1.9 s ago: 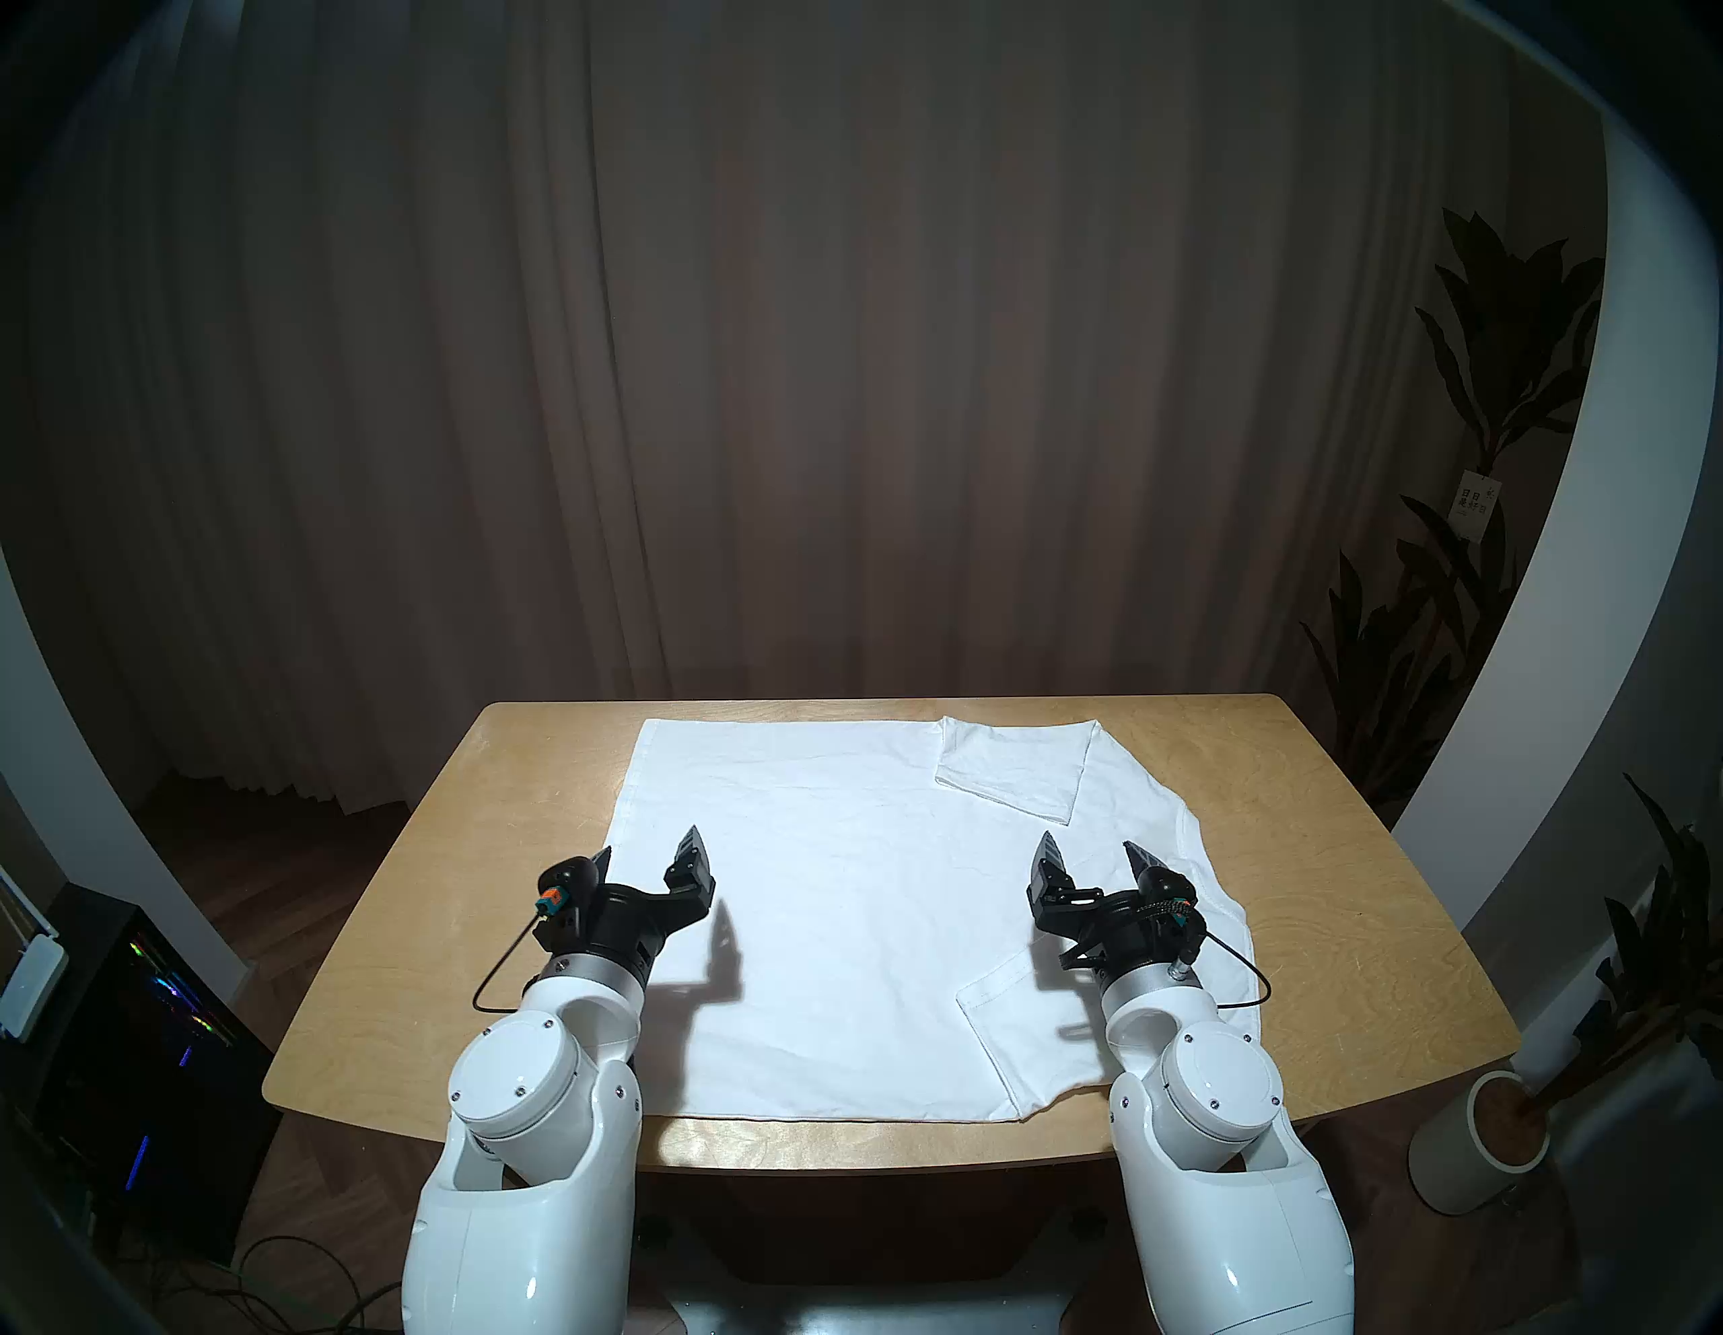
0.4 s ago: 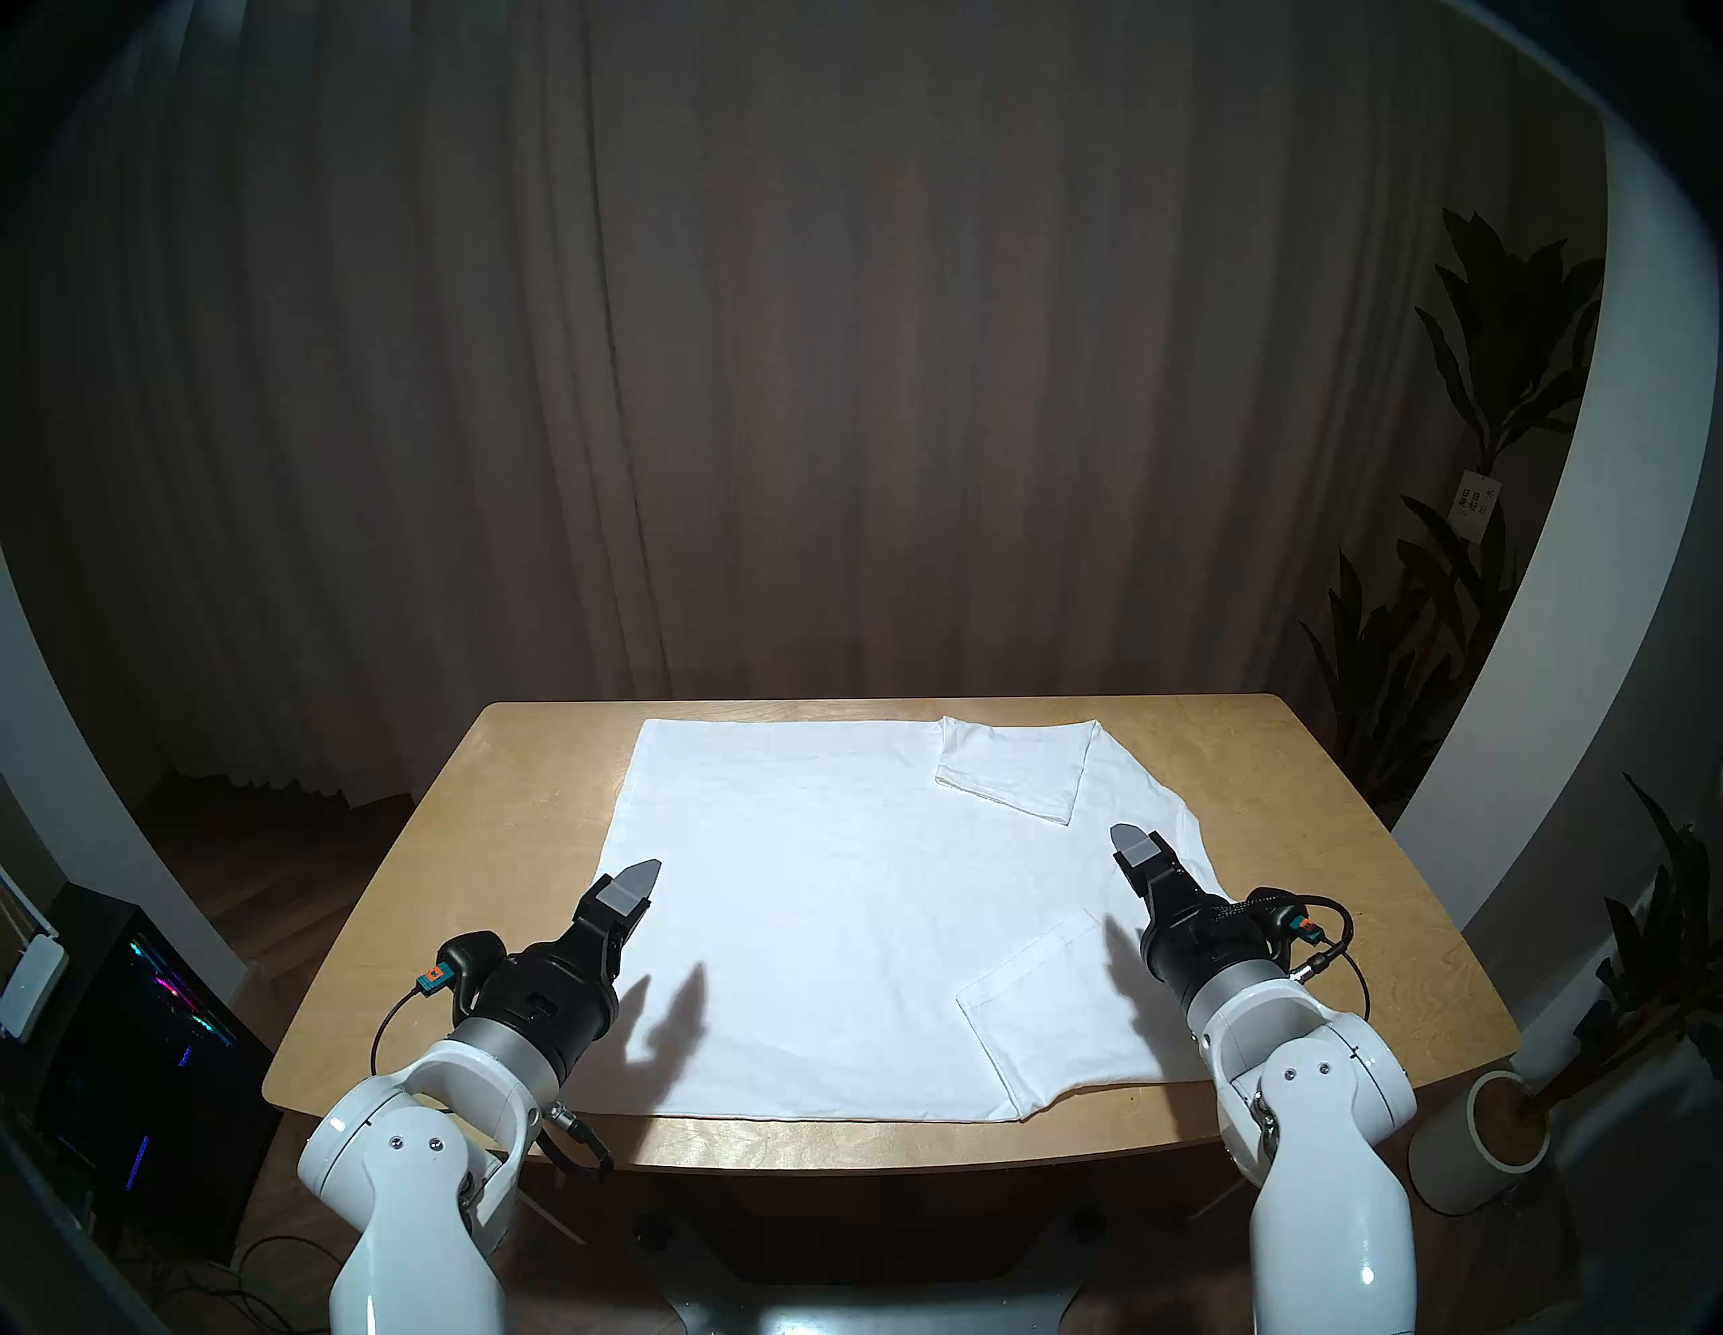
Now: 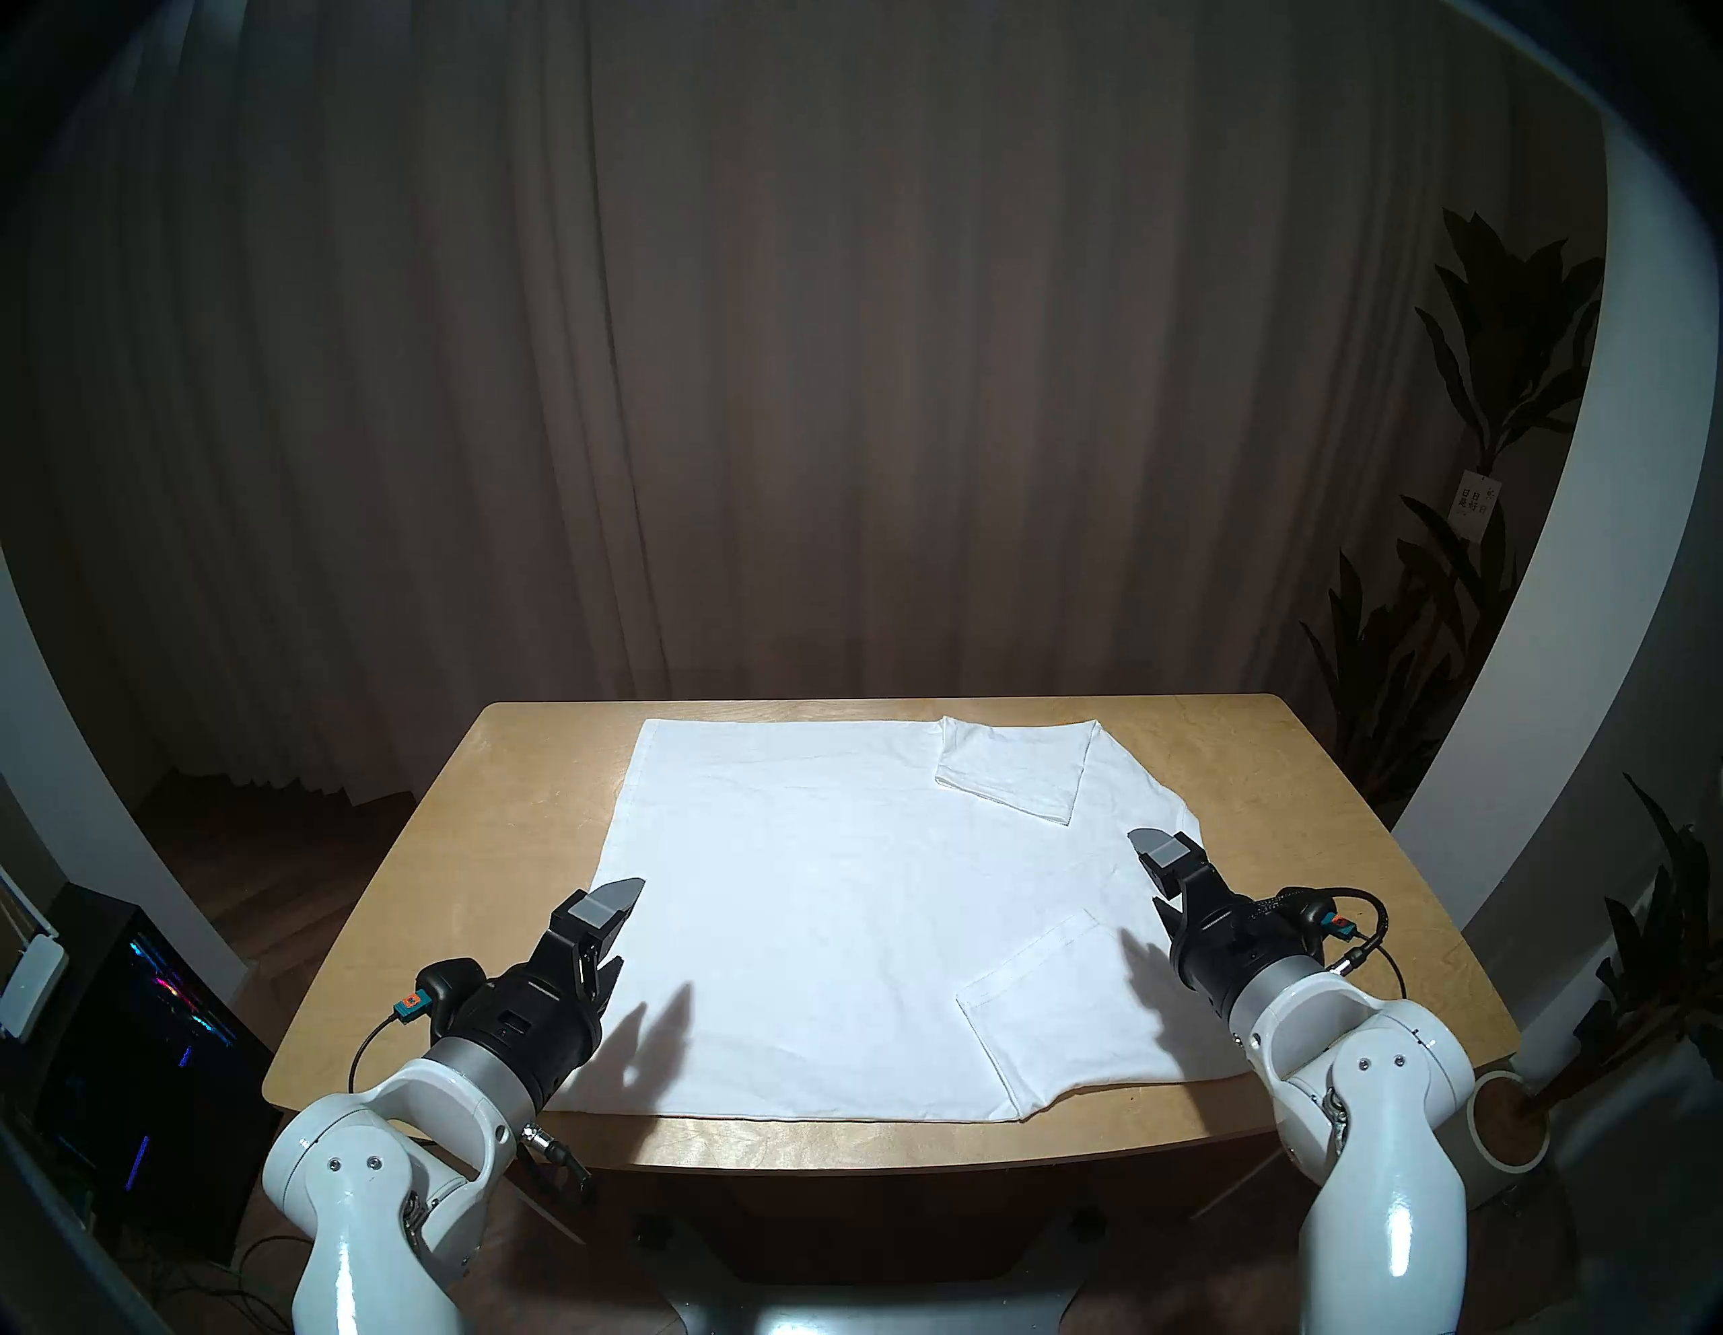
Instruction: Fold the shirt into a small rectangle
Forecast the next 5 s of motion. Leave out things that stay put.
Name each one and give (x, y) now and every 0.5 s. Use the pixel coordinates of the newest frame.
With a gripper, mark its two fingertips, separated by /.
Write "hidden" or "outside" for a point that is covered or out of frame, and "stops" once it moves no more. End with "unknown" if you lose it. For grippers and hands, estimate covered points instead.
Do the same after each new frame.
robot's left gripper: (624, 958)/(643, 889) (630, 992)/(640, 912) (629, 1041)/(629, 950) (648, 1086)/(647, 988) (608, 1129)/(605, 1031) (629, 1123)/(624, 1034) (608, 1111)/(601, 1022) stops
robot's right gripper: (1152, 898)/(1129, 835) (1156, 920)/(1136, 852) (1176, 987)/(1174, 908) (1190, 1022)/(1200, 936) (1188, 1033)/(1200, 947) (1201, 1045)/(1219, 959) (1210, 1048)/(1232, 961) (1226, 1065)/(1255, 978) (1206, 1061)/(1231, 974) (1217, 1068)/(1237, 983) (1227, 1090)/(1246, 1005)

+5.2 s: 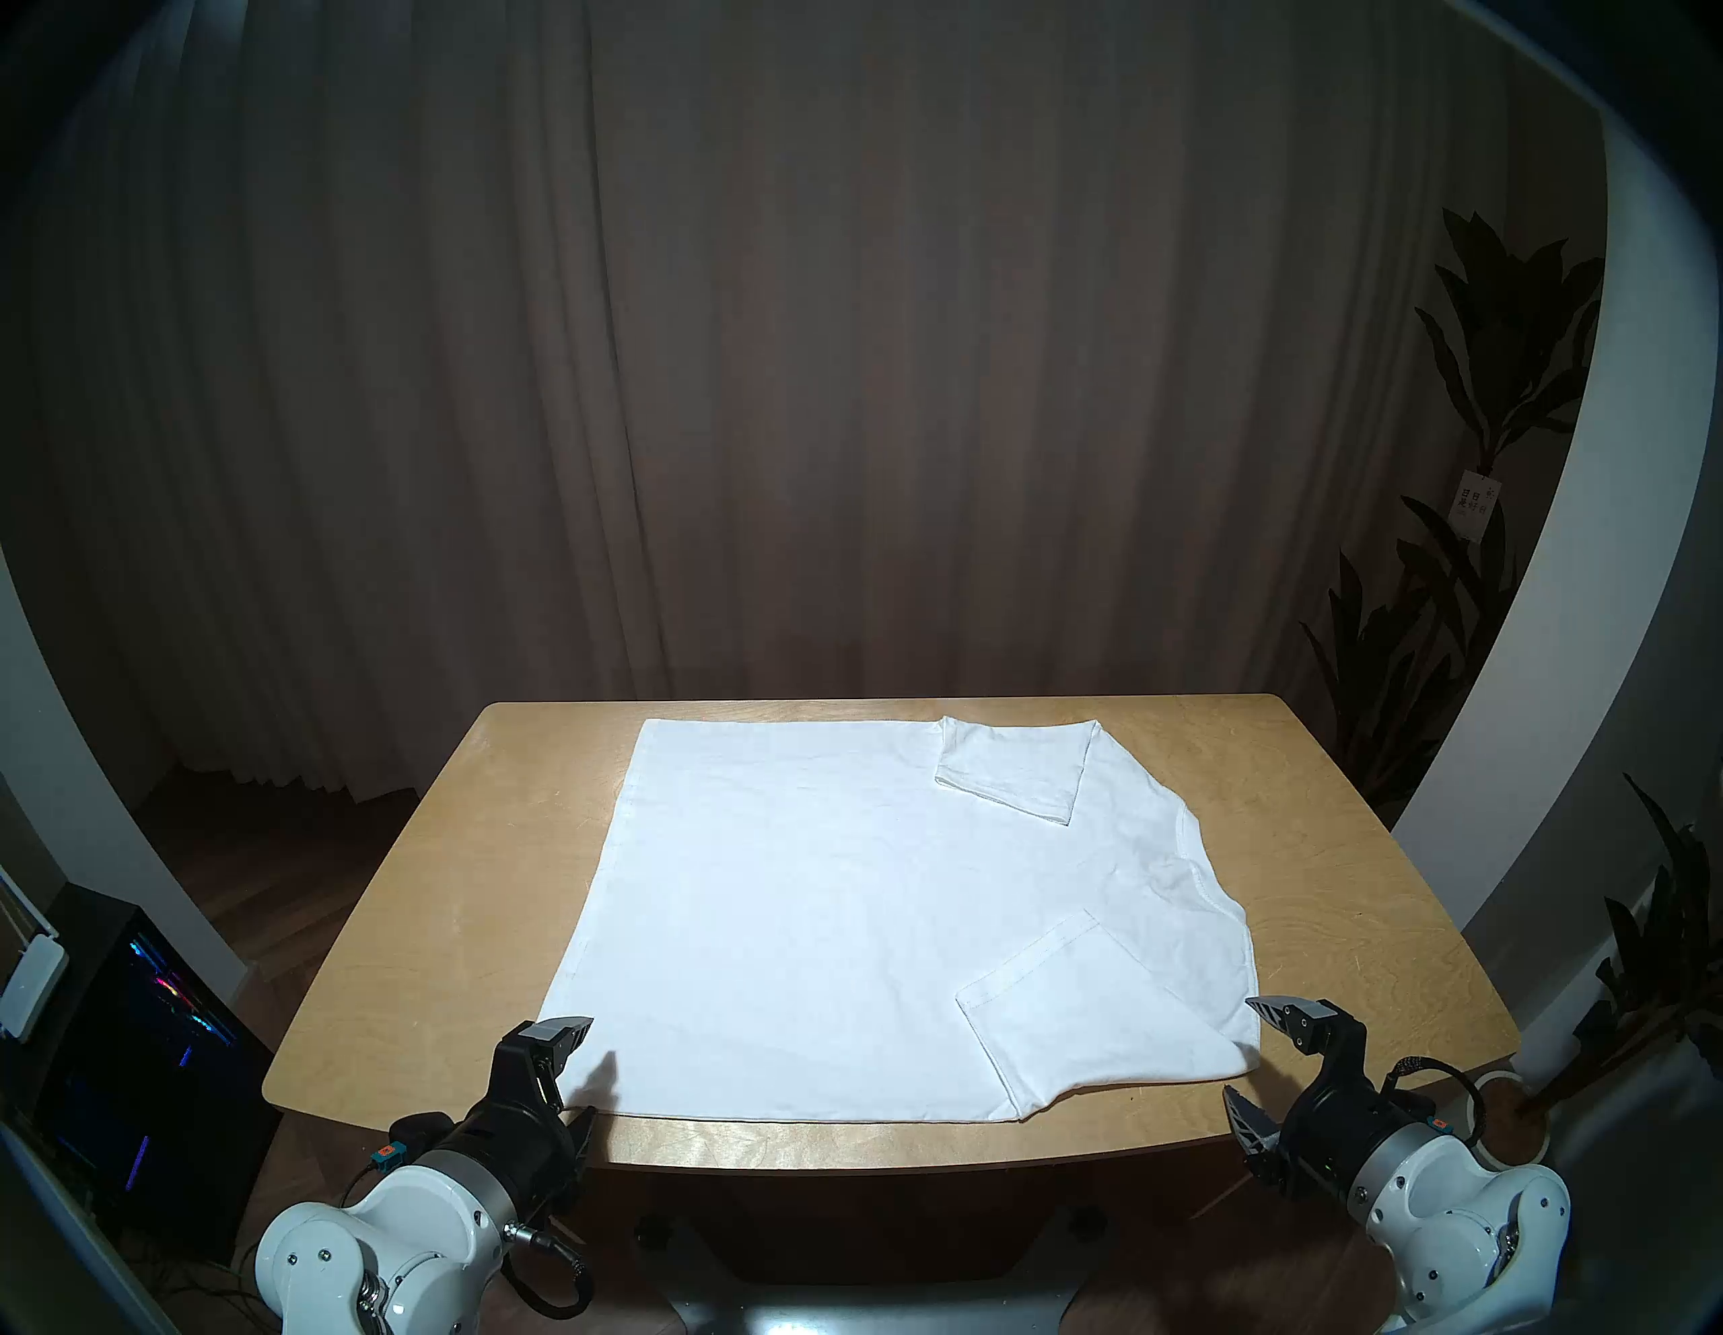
white shirt: (896, 923) (896, 923) (896, 923) (894, 926) (891, 926) (891, 926) (891, 926) (894, 925) (894, 922) (897, 912) (899, 880)
robot's left gripper: (593, 1114)/(592, 1026) (589, 1113)/(589, 1026) (593, 1116)/(593, 1034) (589, 1133)/(593, 1048) (570, 1137)/(572, 1050) (570, 1142)/(575, 1052) (582, 1120)/(594, 1031) (594, 1098)/(608, 1011) (588, 1088)/(595, 1044) (589, 1052)/(590, 1049) (589, 1012)/(590, 1010)
robot's right gripper: (1226, 1086)/(1246, 1002) (1213, 1075)/(1229, 992) (1207, 1071)/(1221, 988) (1202, 1063)/(1214, 983) (1201, 1064)/(1211, 984) (1199, 1061)/(1209, 983) (1197, 1059)/(1209, 981) (1188, 1049)/(1201, 972) (1174, 1058)/(1185, 984) (1192, 1026)/(1192, 1023) (1212, 961)/(1213, 958)

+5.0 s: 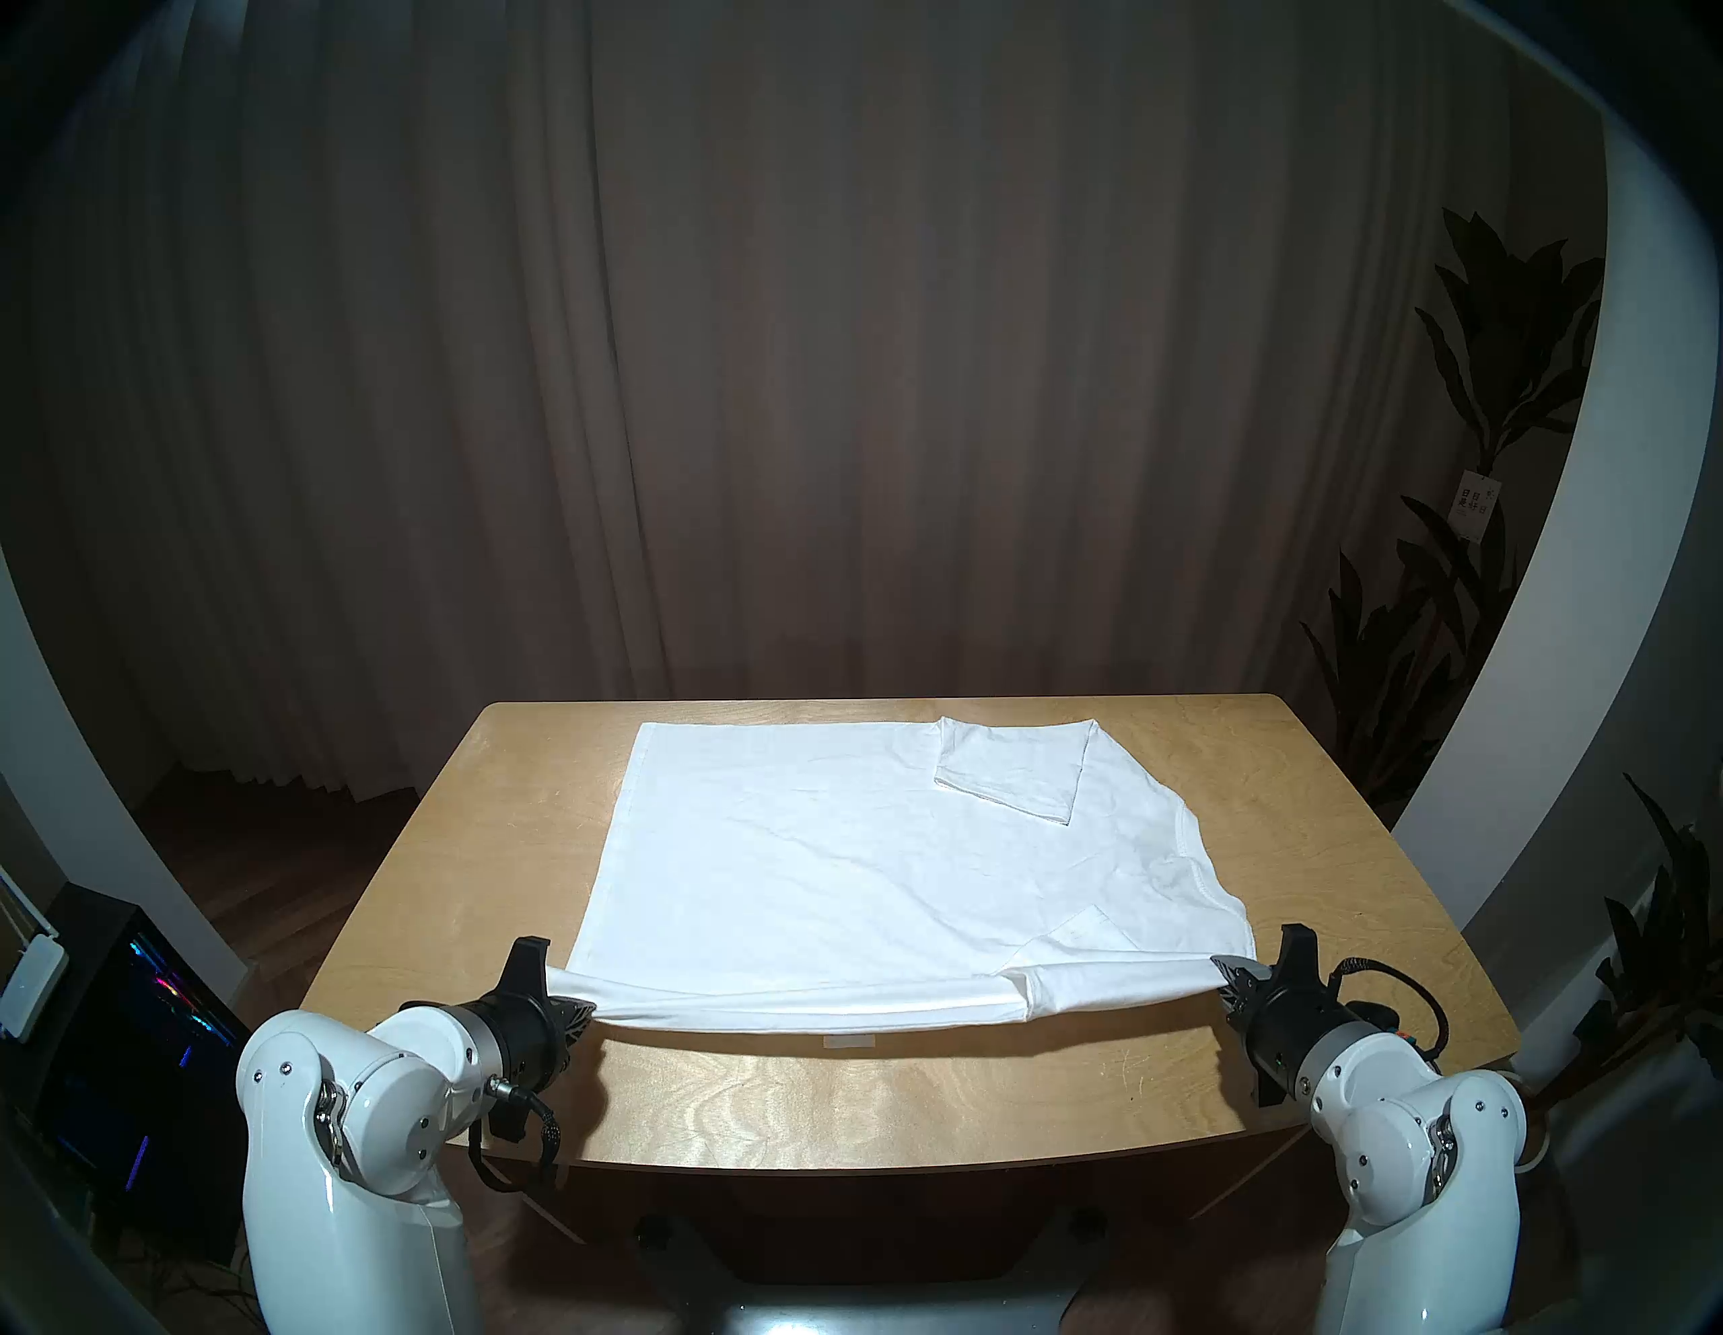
white shirt: (899, 880) (899, 851) (897, 842) (895, 834) (894, 826) (896, 818) (898, 811) (900, 805) (903, 797) (907, 786) (910, 781)
robot's left gripper: (589, 1012)/(590, 1010) (607, 946)/(607, 943) (601, 887)/(602, 885) (615, 853)/(616, 851) (627, 808)/(628, 806) (650, 771)/(651, 769) (652, 746)/(653, 744) (673, 732)/(673, 730) (681, 717)/(682, 715) stops
robot's right gripper: (1212, 961)/(1213, 958) (1208, 886)/(1208, 884) (1172, 854)/(1172, 852) (1152, 837)/(1152, 835) (1138, 804)/(1138, 801) (1122, 785)/(1122, 783) (1133, 760)/(1133, 758) (1125, 752)/(1125, 750) (1130, 747)/(1131, 745) (1137, 727)/(1137, 725) (1131, 706)/(1132, 704)

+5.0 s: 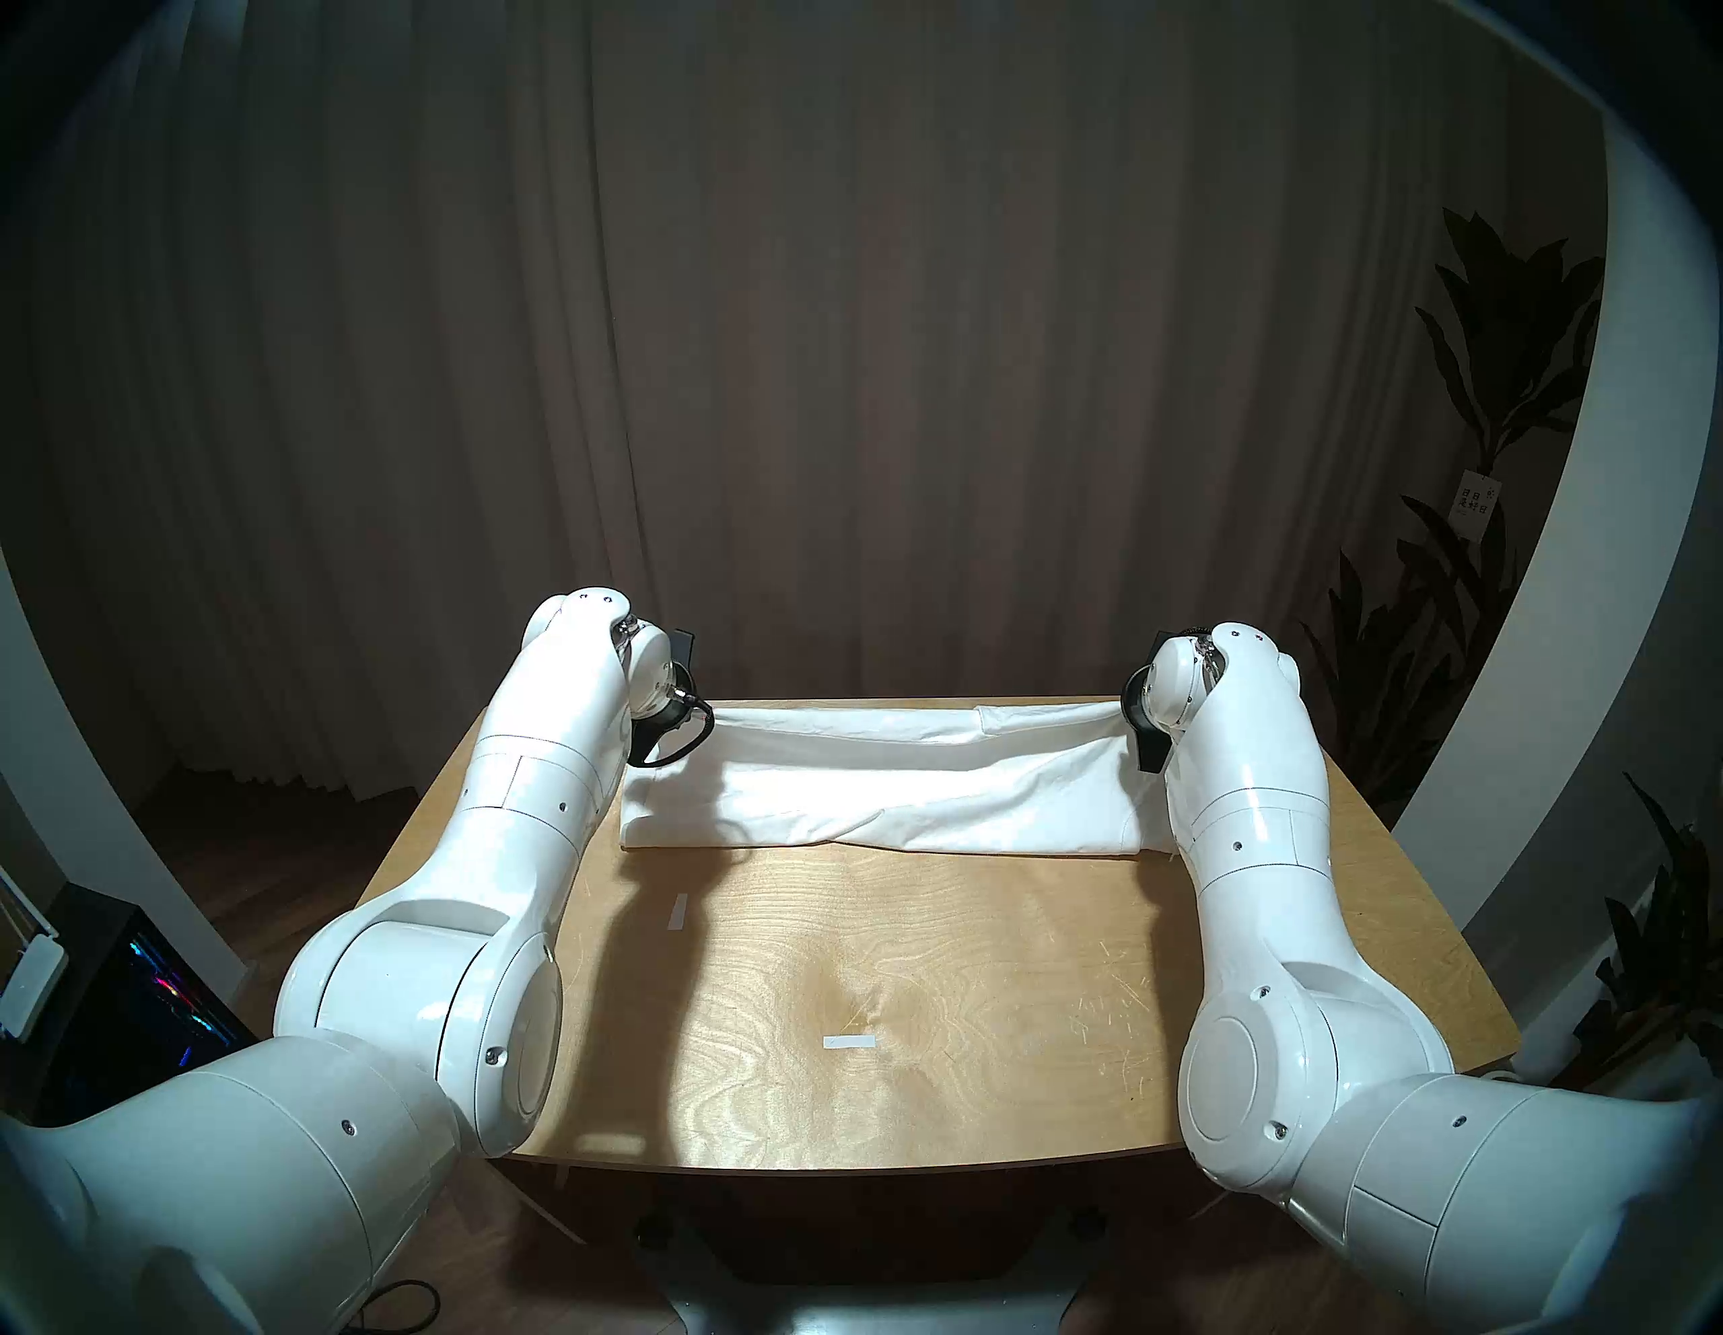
robot's left gripper: (685, 713)/(686, 711) (677, 714)/(678, 712) (666, 726)/(686, 680) (669, 698)/(687, 657) (667, 690)/(696, 633) (673, 697)/(707, 645) (656, 733)/(691, 681) (646, 765)/(681, 713) (651, 786)/(685, 733) stops
robot's right gripper: (1131, 706)/(1132, 704) (1116, 712)/(1116, 709) (1107, 719)/(1108, 717) (1098, 728)/(1121, 670) (1110, 697)/(1132, 637) (1126, 680)/(1134, 616) (1141, 699)/(1143, 634) (1127, 728)/(1122, 663) (1104, 739)/(1097, 674) (1112, 748)/(1106, 682) (1133, 770)/(1128, 704)

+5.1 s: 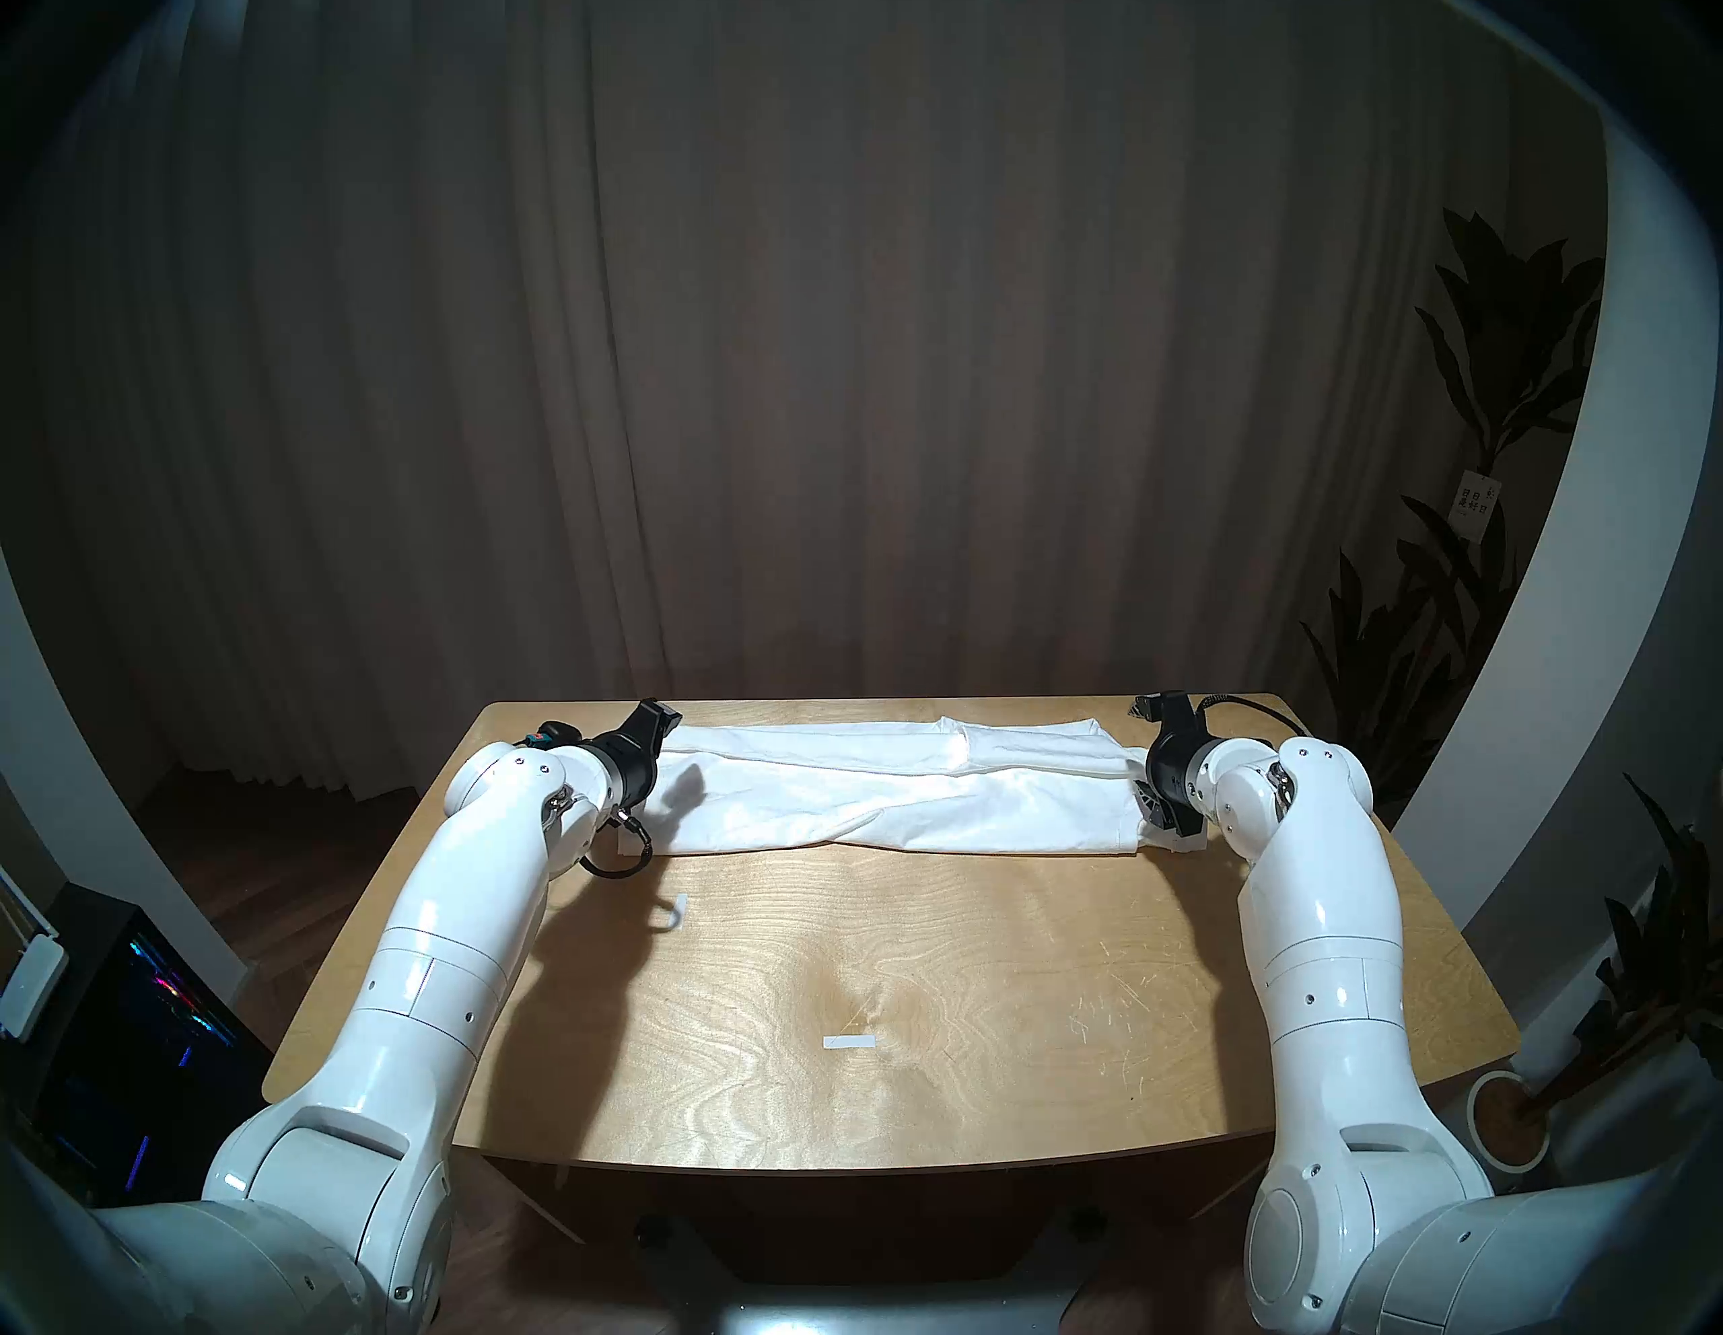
robot's left gripper: (650, 777)/(680, 722) (634, 754)/(659, 697) (619, 765)/(641, 706) (598, 798)/(615, 737) (560, 757)/(568, 693) (559, 772)/(553, 705) (543, 793)/(525, 724) (528, 819)/(518, 747) (558, 816)/(555, 743) (570, 807)/(568, 733) (541, 813)/(535, 736)
robot's right gripper: (1135, 778)/(1129, 712) (1142, 816)/(1135, 750) (1147, 825)/(1140, 758) (1152, 810)/(1145, 742) (1163, 830)/(1154, 761) (1199, 843)/(1193, 773) (1185, 850)/(1184, 780) (1196, 838)/(1195, 773) (1216, 871)/(1217, 807) (1197, 846)/(1193, 784) (1198, 856)/(1192, 791)

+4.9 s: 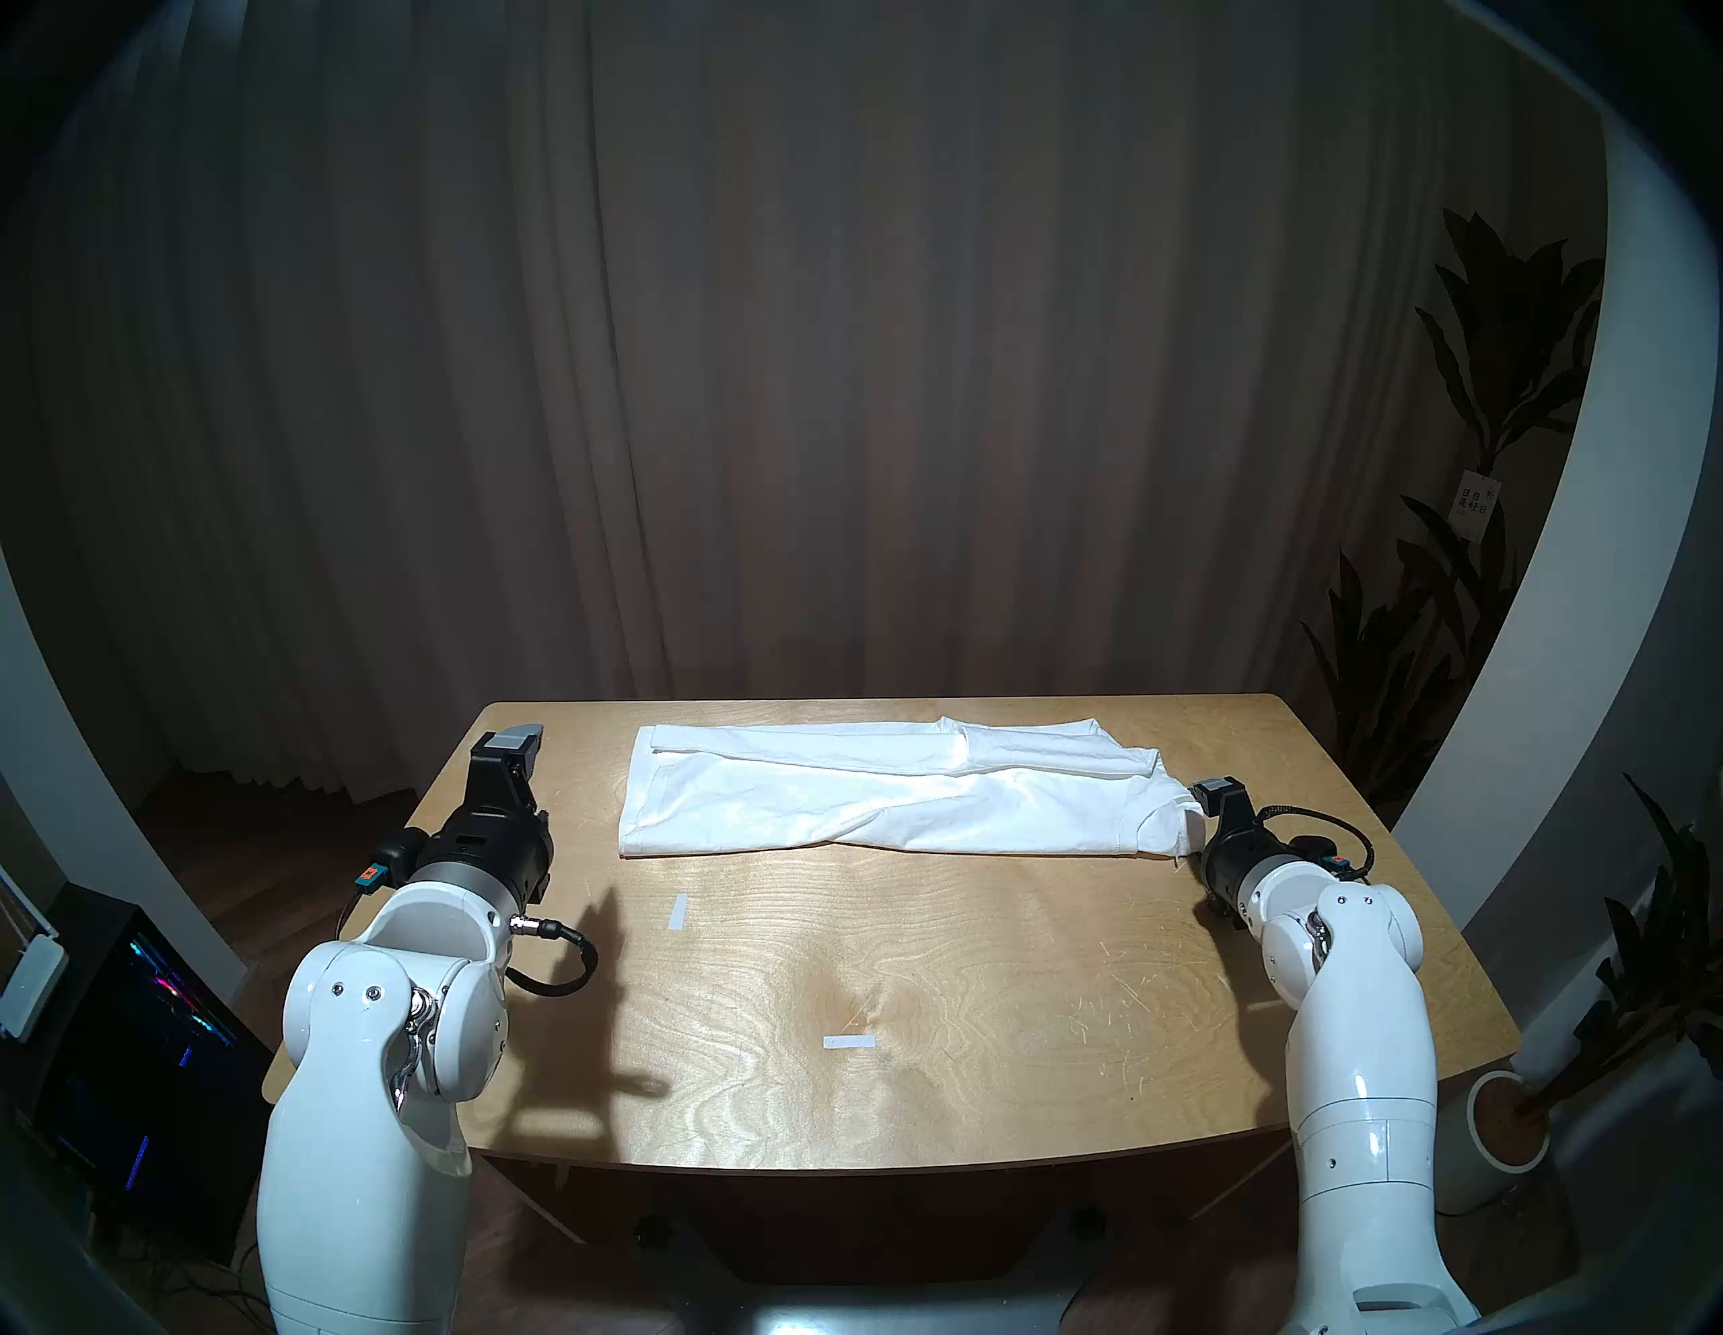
white shirt: (907, 789) (907, 789) (907, 789) (907, 789) (903, 789) (894, 789) (883, 789) (875, 786) (856, 786) (827, 783) (808, 786)
robot's left gripper: (548, 809)/(542, 732) (531, 822)/(524, 744) (528, 814)/(520, 735) (516, 824)/(506, 744) (505, 825)/(493, 743) (499, 826)/(486, 744) (493, 830)/(478, 747) (497, 845)/(482, 762) (486, 862)/(469, 779) (432, 887)/(409, 803) (382, 920)/(351, 837)
robot's right gripper: (1195, 852)/(1189, 788) (1208, 878)/(1204, 811) (1199, 860)/(1191, 794) (1195, 847)/(1182, 782) (1172, 834)/(1158, 769) (1151, 819)/(1135, 756) (1129, 805)/(1118, 767) (1115, 767)/(1113, 761) (1072, 731)/(1069, 725) (976, 706)/(973, 701) (893, 714)/(889, 710)

